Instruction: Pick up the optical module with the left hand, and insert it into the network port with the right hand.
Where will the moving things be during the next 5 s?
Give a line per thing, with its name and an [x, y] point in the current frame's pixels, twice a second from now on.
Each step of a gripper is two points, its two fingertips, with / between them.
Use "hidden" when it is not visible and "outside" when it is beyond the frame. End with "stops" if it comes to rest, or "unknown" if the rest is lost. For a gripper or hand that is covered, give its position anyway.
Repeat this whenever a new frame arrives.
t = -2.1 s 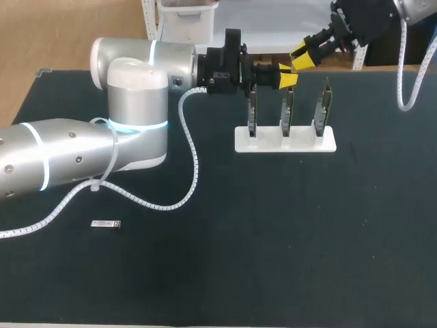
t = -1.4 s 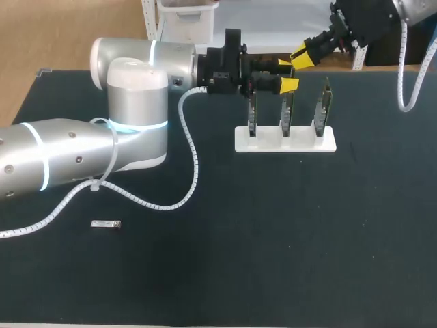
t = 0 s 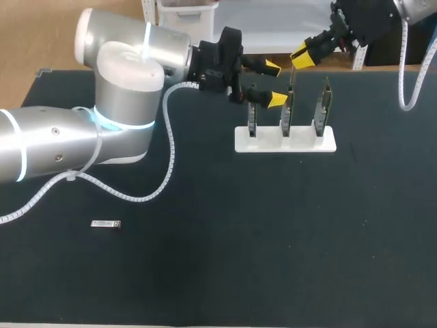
robot's left gripper: [279, 73]/[284, 99] [279, 78]/[283, 104] [278, 79]/[283, 105] stops

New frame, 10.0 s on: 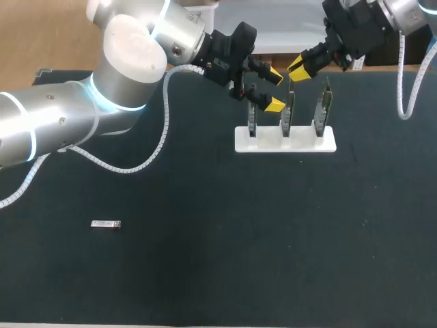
silver optical module: [292, 81] [292, 81] [292, 81] [292, 81] [292, 81] [292, 81] [291, 84] [291, 89] [290, 92] stops
robot's right gripper: [291, 76]/[291, 72] [292, 79]/[290, 68] [294, 78]/[289, 54] [293, 72]/[288, 48] [291, 59]/[290, 53] [289, 62]/[289, 62] [289, 69]/[289, 69] [289, 77]/[289, 77] stops

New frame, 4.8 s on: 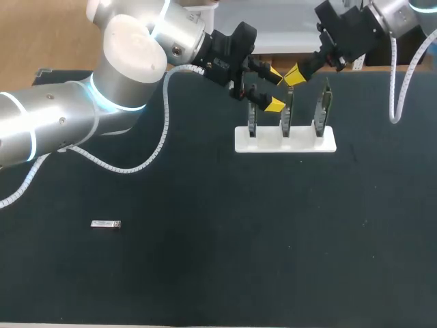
robot's right gripper: [288, 82]/[288, 81] [291, 71]/[291, 71] [323, 61]/[323, 61] [357, 73]/[357, 72] [356, 74]/[356, 74] [351, 76]/[351, 76] [347, 78]/[347, 77] [345, 77]/[344, 77] [345, 82]/[341, 74] [349, 90]/[338, 66] [349, 90]/[338, 66]

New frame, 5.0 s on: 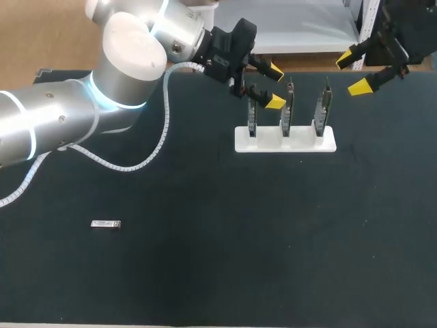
robot's left gripper: [281, 78]/[282, 103] [271, 43]/[273, 69] [213, 33]/[217, 63] [130, 82]/[134, 113] [81, 136]/[83, 170] [86, 172]/[83, 205] [96, 187]/[94, 222] [99, 199]/[95, 234] [97, 207]/[96, 242] [94, 213]/[93, 249] [97, 212]/[94, 247]

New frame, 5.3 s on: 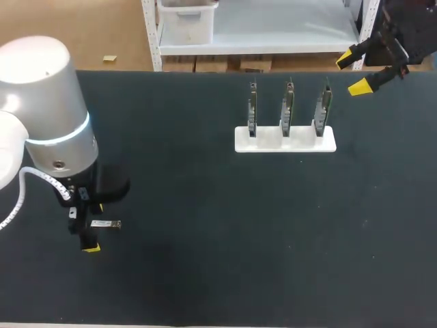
silver optical module: [106, 224] [108, 223] [109, 222] [115, 169] [124, 95] [155, 33] [216, 9] [267, 10] [306, 18] [328, 36] [331, 47]
robot's left gripper: [98, 214]/[95, 248] [97, 224]/[95, 240] [98, 226]/[98, 231] [103, 178]/[104, 183] [112, 100]/[114, 104] [152, 41]/[154, 45] [216, 18]/[217, 22] [270, 21]/[271, 26] [310, 32]/[310, 36] [329, 47]/[330, 51] [331, 59]/[332, 63]

